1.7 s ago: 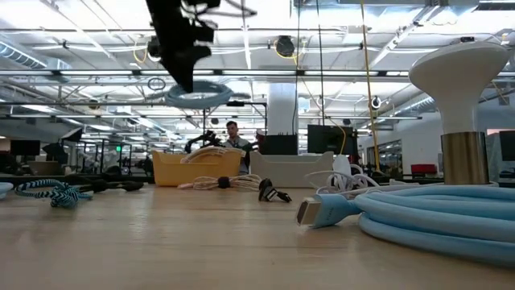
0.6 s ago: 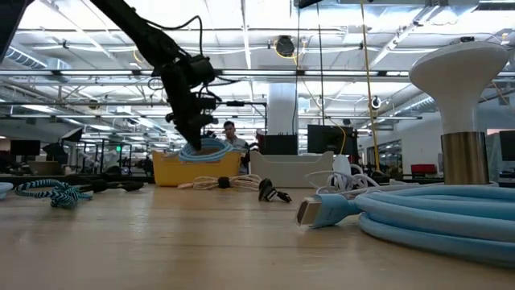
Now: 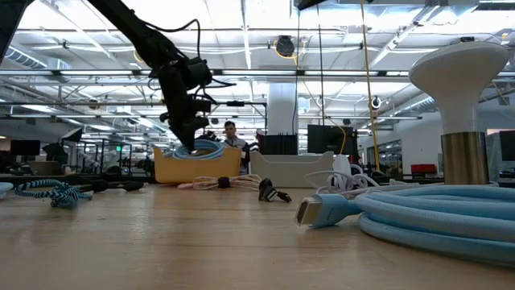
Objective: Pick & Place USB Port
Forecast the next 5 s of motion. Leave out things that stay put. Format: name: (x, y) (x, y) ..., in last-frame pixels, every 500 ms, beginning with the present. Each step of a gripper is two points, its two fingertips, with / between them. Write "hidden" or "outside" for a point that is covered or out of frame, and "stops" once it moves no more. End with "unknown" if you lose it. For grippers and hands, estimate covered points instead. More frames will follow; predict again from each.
black bundled cable: (101, 184) (101, 184) (101, 184) (101, 184) (101, 184) (101, 184) (108, 183) (185, 62) hidden hidden hidden
robot's left gripper: (192, 150)/(193, 150) (181, 149)/(184, 151) (186, 126)/(189, 127) (142, 84)/(142, 79) (83, 162)/(88, 163) (92, 182)/(103, 178) (105, 193)/(107, 193) (210, 51)/(211, 50) outside outside outside
robot's right gripper: outside outside outside outside outside outside outside outside/(282, 1) outside outside outside

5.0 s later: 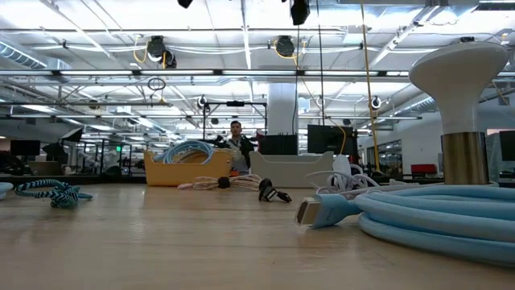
black bundled cable: hidden hidden (300, 47) (290, 105) (291, 123) (293, 125) (298, 142) (300, 149) hidden hidden hidden
robot's left gripper: outside outside (213, 36)/(222, 15) (211, 21)/(217, 4) (204, 7)/outside (204, 6)/outside (200, 10)/outside (198, 12)/outside (197, 14)/outside (181, 100)/(180, 101) (215, 154)/(211, 159)
robot's right gripper: outside outside (291, 42)/(292, 42) (288, 115)/(288, 115) (292, 131)/(292, 131) (294, 133)/(294, 133) (302, 150)/(302, 150) (298, 152)/(298, 152) (291, 150)/(294, 146) (268, 34)/(281, 42) outside

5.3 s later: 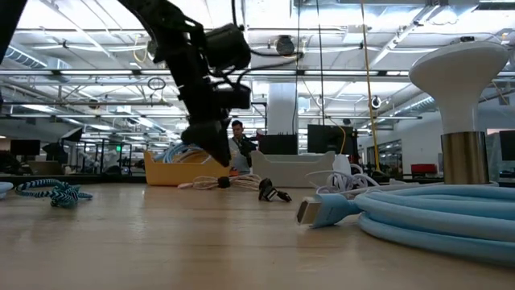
pink cable with black strap: (223, 183) (220, 183) (232, 148) (266, 92) (291, 114) (291, 142) hidden hidden hidden hidden hidden
robot's left gripper: (230, 160)/(228, 165) (220, 183)/(219, 188) (228, 153)/(228, 153) (264, 95)/(264, 95) (289, 115)/(289, 116) (288, 144)/(288, 145) (290, 145)/(293, 148) (279, 116)/(282, 117) (218, 14)/(218, 8) outside (135, 29)/(142, 20)

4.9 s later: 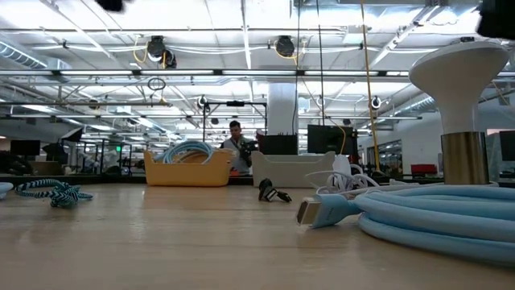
light blue coiled HDMI cable: (443, 221) (443, 221) (428, 225) (415, 227) (412, 227) (416, 223) (420, 217) (422, 208) (426, 153) hidden (342, 2)
robot's left gripper: (118, 12)/(123, 4) (200, 29)/(211, 16) (237, 13)/outside outside (162, 90)/(170, 75) (343, 255)/(344, 255) (373, 226)/(373, 226) (415, 211)/(415, 211) (411, 166)/(412, 166) outside outside

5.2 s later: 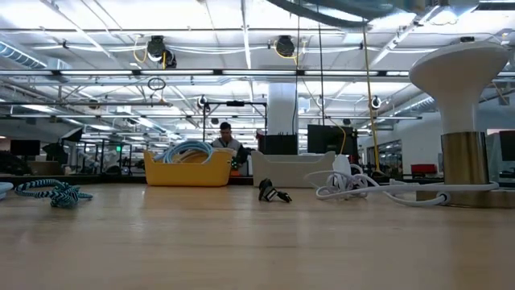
light blue coiled HDMI cable: (342, 2) (330, 3) (318, 3) (278, 23) (237, 43) (211, 63) (201, 83) (193, 107) (198, 136) (182, 151) (187, 150)
robot's left gripper: outside outside outside outside (240, 3)/outside (199, 63)/(201, 62) (186, 82)/(186, 80) (194, 107)/(194, 106) (197, 129)/(197, 128) (178, 153)/(179, 151) (191, 161)/(192, 160)

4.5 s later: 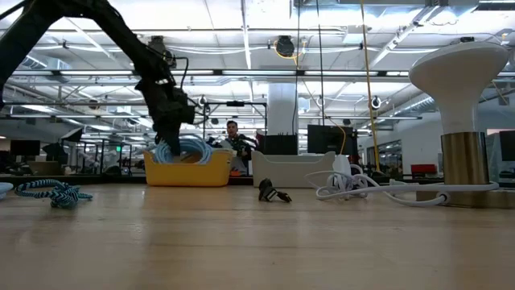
light blue coiled HDMI cable: (182, 151) (187, 150) (193, 148) stops
teal and black braided cable: (54, 193) (54, 193) (54, 193) (54, 193) (54, 193) (54, 193) (54, 193) (54, 193) (54, 193) (62, 195) (157, 160)
robot's left gripper: (178, 153)/(179, 151) (191, 161)/(192, 160) (192, 149)/(193, 147) (190, 151)/(194, 148) (194, 144)/(197, 143) (187, 120)/(191, 119) (180, 71)/(183, 60) (80, 102)/(91, 87) (61, 104)/(90, 82) (38, 197)/(82, 185) (155, 174)/(157, 173)
robot's right gripper: outside outside outside outside outside outside outside/(324, 9) (307, 49)/(324, 70) (281, 27)/(295, 47) outside outside

